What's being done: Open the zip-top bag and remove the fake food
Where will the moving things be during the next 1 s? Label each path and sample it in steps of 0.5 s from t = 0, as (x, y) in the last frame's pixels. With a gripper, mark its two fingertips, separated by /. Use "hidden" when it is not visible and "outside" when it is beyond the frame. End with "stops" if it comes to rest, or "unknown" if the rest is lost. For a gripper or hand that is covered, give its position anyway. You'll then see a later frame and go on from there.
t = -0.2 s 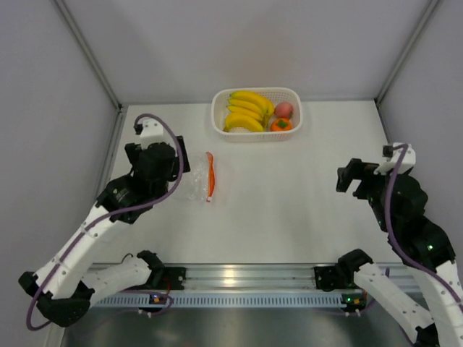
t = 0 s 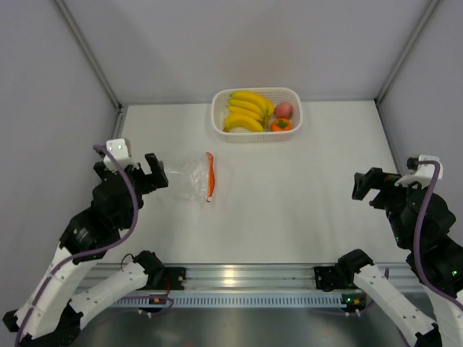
robot's left gripper: (129, 167)/(161, 162) (128, 182)/(159, 180) (132, 182)/(163, 180)
robot's right gripper: (357, 173)/(392, 177) (363, 184)/(398, 188) (359, 185)/(394, 188)

